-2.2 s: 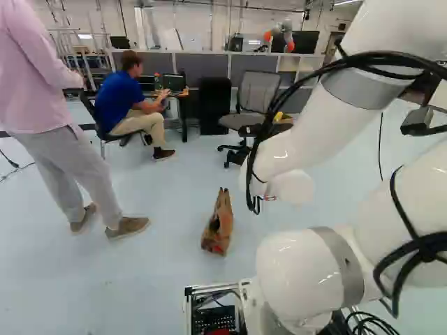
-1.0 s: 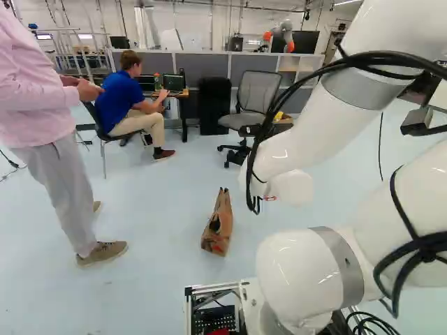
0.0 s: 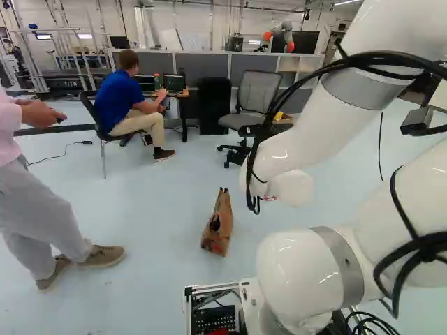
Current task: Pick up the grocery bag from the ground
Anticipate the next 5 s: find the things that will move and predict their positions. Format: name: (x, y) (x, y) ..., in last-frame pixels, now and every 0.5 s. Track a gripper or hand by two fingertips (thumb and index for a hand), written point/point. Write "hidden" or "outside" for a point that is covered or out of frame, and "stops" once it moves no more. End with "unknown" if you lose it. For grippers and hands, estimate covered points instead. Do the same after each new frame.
standing person's left hand: (34, 101)/(42, 105) (34, 105)/(42, 109) (29, 120)/(38, 124) (28, 126)/(37, 130) (26, 132)/(36, 137) (29, 134)/(38, 139) (32, 137)/(40, 142) (33, 139)/(41, 144) (34, 140)/(42, 145) stops
standing person's right hand: (54, 110)/(67, 117) (53, 111)/(66, 117) (54, 128)/(68, 133) (52, 136)/(65, 142) (50, 144)/(63, 151) (51, 149)/(63, 156) (52, 154)/(65, 160) stops
seated person's right hand: (163, 91)/(166, 89) (163, 91)/(166, 89) (164, 92)/(166, 90) (164, 92)/(167, 90) (164, 92)/(168, 91) (164, 99)/(167, 100) (162, 103)/(166, 105) (166, 99)/(170, 98) (161, 95)/(165, 93) (159, 93)/(162, 91) (163, 92)/(166, 90)
robot's right gripper: (229, 153)/(259, 153) (223, 150)/(252, 149) (214, 142)/(241, 140) (213, 146)/(238, 145) (211, 155)/(235, 154) (210, 162)/(232, 161) (209, 171)/(231, 169) (209, 182)/(230, 180) (209, 192)/(229, 190) (209, 202)/(228, 199) (209, 209)/(228, 207)

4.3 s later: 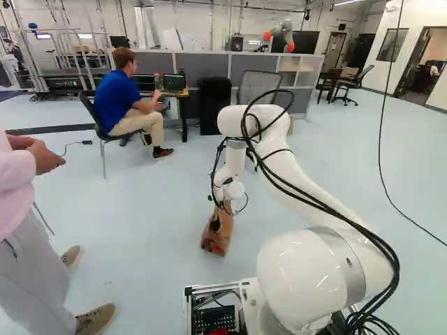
brown paper grocery bag: (218, 223) (218, 223) (218, 223) (218, 223) (218, 223) (217, 220) (218, 213) (217, 206) (217, 198) (217, 190) (217, 182)
standing person's left hand: (34, 140)/(42, 145) (35, 142)/(43, 146) (36, 143)/(43, 146) (35, 144)/(41, 147) (33, 144)/(39, 148) (32, 144)/(38, 149) (32, 145)/(39, 149) (34, 146)/(41, 150) (36, 148)/(43, 152) (43, 146)/(51, 149) (45, 146)/(54, 149)
standing person's right hand: (53, 155)/(66, 162) (53, 154)/(66, 162) (54, 154)/(67, 163) (57, 153)/(68, 164) (60, 153)/(69, 166) (61, 152)/(69, 167) (61, 151)/(71, 167) (63, 153)/(74, 169) (63, 153)/(77, 170) (66, 151)/(80, 169) (66, 152)/(81, 170)
seated person's right hand: (157, 93)/(160, 91) (161, 92)/(164, 90) stops
robot's right gripper: (209, 198)/(229, 196) (209, 207)/(228, 204) (211, 210)/(225, 208) (217, 209)/(218, 209) (217, 209)/(218, 209) (218, 203)/(218, 203) (218, 195)/(219, 195) (219, 187)/(220, 187) (220, 179)/(220, 179) (220, 170)/(221, 170) (221, 160)/(222, 160)

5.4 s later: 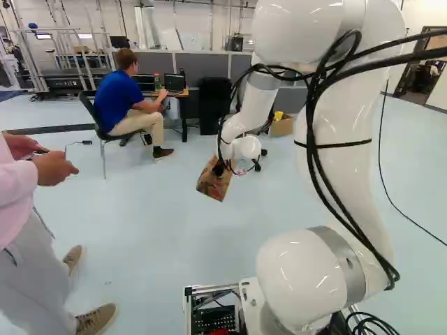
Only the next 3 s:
brown paper grocery bag: (217, 176) (216, 173) (216, 172) (218, 172) (222, 172) (226, 173) (230, 174)
standing person's left hand: (40, 148)/(50, 151) (40, 149)/(51, 153) (39, 152)/(50, 157) (38, 157)/(53, 161) (38, 157)/(60, 162) (39, 150)/(60, 155) (40, 144)/(59, 147)
standing person's right hand: (64, 154)/(78, 171) (62, 158)/(78, 170) (60, 159)/(75, 175) (54, 167)/(71, 181) (51, 172)/(69, 181) (53, 163)/(73, 170) (55, 153)/(77, 159)
seated person's right hand: (164, 92)/(168, 90) (165, 92)/(168, 90) (164, 92)/(168, 90) (164, 94)/(168, 92) (165, 98)/(169, 97) (165, 101)/(169, 102) (165, 105)/(169, 107)
robot's right gripper: (222, 152)/(222, 152) (222, 146)/(223, 146) (223, 146)/(223, 146) (226, 145)/(226, 145) (231, 145)/(232, 145) (237, 147)/(238, 147) (241, 150)/(242, 150)

